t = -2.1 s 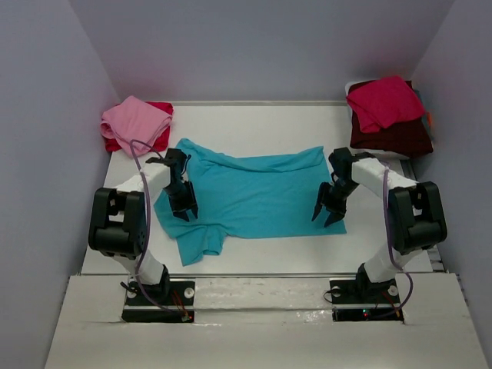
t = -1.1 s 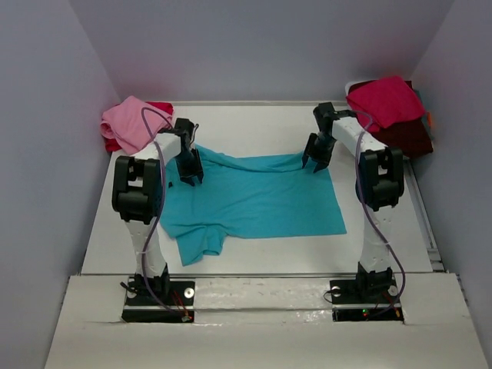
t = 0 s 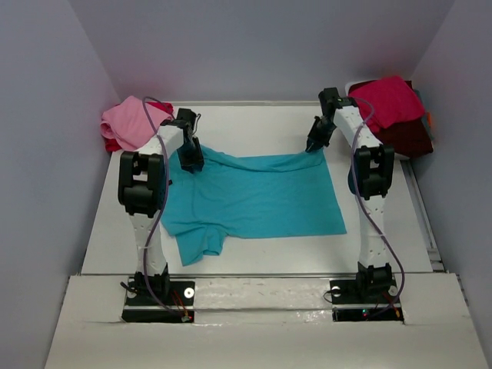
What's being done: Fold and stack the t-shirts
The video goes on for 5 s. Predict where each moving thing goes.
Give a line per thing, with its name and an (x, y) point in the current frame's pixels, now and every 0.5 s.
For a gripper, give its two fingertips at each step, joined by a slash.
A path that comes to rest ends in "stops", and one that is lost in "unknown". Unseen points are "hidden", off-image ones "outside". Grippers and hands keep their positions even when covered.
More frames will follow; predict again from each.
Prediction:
right gripper: (306, 151)/(309, 152) (314, 168)/(321, 171) (317, 166)/(324, 168) (316, 160)/(323, 162) (317, 161)/(321, 161) (315, 149)/(318, 150) (313, 138)/(316, 139) (317, 140)/(319, 141) (318, 136)/(321, 138) (315, 129)/(322, 136) (314, 130)/(321, 138)

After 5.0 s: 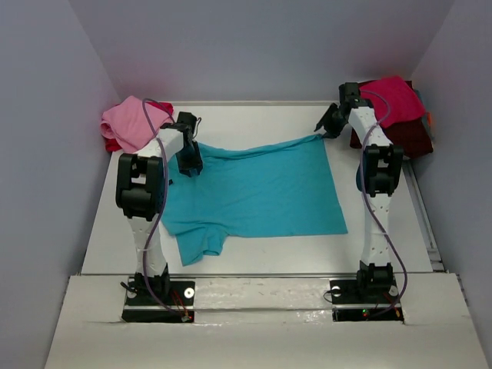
turquoise t-shirt: (249, 194) (249, 194) (249, 194) (252, 204) (254, 213) (254, 214) (254, 214) (255, 213) (256, 211) (256, 208) (254, 206)
left gripper: (191, 177)/(199, 175) (189, 172)/(198, 169) (190, 181)/(198, 179) (192, 191)/(201, 189) (192, 203)/(200, 201) (192, 181)/(200, 178) (195, 174)/(203, 171) (196, 173)/(204, 171) (196, 173)/(204, 171) (194, 173)/(202, 171) (190, 168)/(198, 166)
right gripper: (314, 131)/(321, 138) (313, 157)/(317, 160) (301, 174)/(306, 177) (308, 188)/(313, 191) (313, 199)/(318, 201) (311, 177)/(317, 180) (308, 170)/(314, 173) (304, 164)/(310, 167) (307, 155)/(313, 158) (313, 142)/(318, 145) (313, 137)/(317, 141)

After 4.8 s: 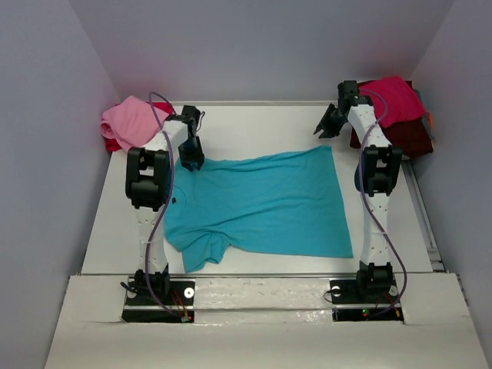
left gripper: (191, 171)/(199, 169) (187, 162)/(195, 160) (183, 152)/(191, 150) (179, 143)/(189, 141) (175, 153)/(183, 150) (178, 157)/(182, 156) (177, 155)/(180, 154) (188, 171)/(190, 170) (194, 211)/(197, 209) (192, 220)/(204, 216) (186, 213)/(200, 209)
right gripper: (314, 134)/(318, 138) (311, 143)/(316, 147) (308, 153)/(313, 157) (303, 166)/(309, 169) (303, 169)/(309, 172) (302, 170)/(308, 173) (303, 171)/(308, 175) (306, 173)/(312, 176) stops

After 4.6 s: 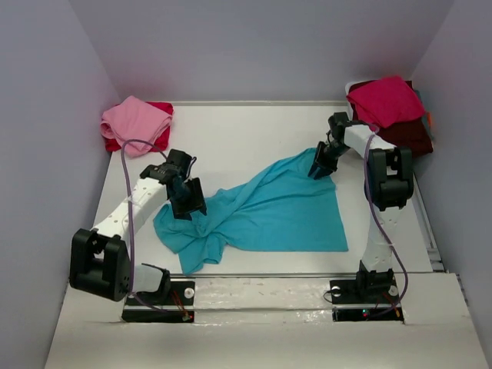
turquoise t-shirt: (260, 214) (260, 214) (260, 214) (260, 214) (260, 214) (256, 211) (250, 205) (245, 200) stops
left gripper: (191, 220)/(206, 214) (185, 211)/(199, 207) (179, 202)/(191, 200) (185, 202)/(194, 199) (190, 195)/(193, 194) (194, 162)/(196, 161) (180, 135)/(182, 134) (175, 117)/(178, 115) (169, 118)/(184, 112) (164, 132)/(189, 123) (173, 153)/(195, 144)
right gripper: (308, 176)/(314, 179) (308, 176)/(314, 179) (308, 176)/(314, 179) (309, 176)/(315, 179) (309, 176)/(315, 179) (310, 177)/(316, 180) (310, 177)/(317, 180) (311, 177)/(317, 179) (311, 177)/(317, 179) (312, 169)/(318, 172) (308, 146)/(315, 149)

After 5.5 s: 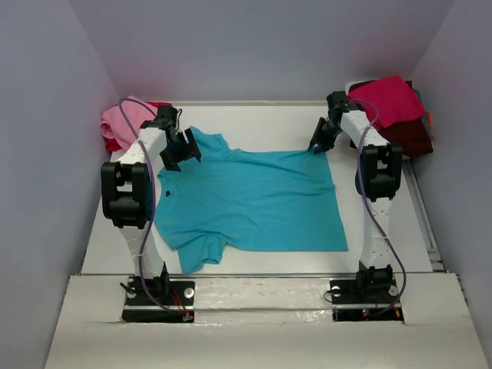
left gripper: (180, 171)/(200, 161) (183, 179)/(202, 168) (187, 186)/(204, 174) (184, 193)/(201, 179) (182, 196)/(197, 181) (175, 167)/(194, 155) (188, 165)/(205, 156) (189, 169)/(208, 161) (188, 174)/(208, 166) (185, 164)/(205, 155) (184, 153)/(203, 145)
right gripper: (308, 150)/(314, 153) (308, 150)/(314, 153) (308, 151)/(313, 154) (308, 151)/(314, 154) (311, 152)/(316, 155) (313, 150)/(318, 154) (301, 144)/(307, 147) (273, 140)/(277, 144) (250, 138)/(254, 144) (250, 145)/(254, 150) (253, 152)/(257, 157)

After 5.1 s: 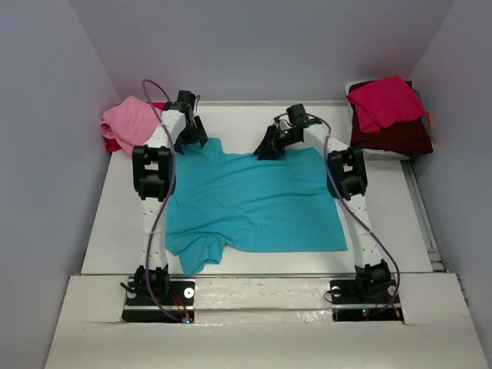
left gripper: (183, 155)/(202, 148) (181, 146)/(195, 146) (184, 143)/(195, 146) (190, 138)/(198, 142) (186, 136)/(196, 139) (182, 134)/(194, 136) (178, 132)/(191, 133) (178, 131)/(192, 132) (178, 131)/(194, 131) (176, 130)/(194, 128) (175, 129)/(194, 124)
right gripper: (254, 154)/(258, 159) (256, 155)/(261, 160) (258, 157)/(262, 162) (258, 158)/(263, 164) (263, 153)/(268, 158) (267, 148)/(273, 152) (278, 141)/(285, 145) (295, 143)/(302, 147) (312, 145)/(319, 148) stops

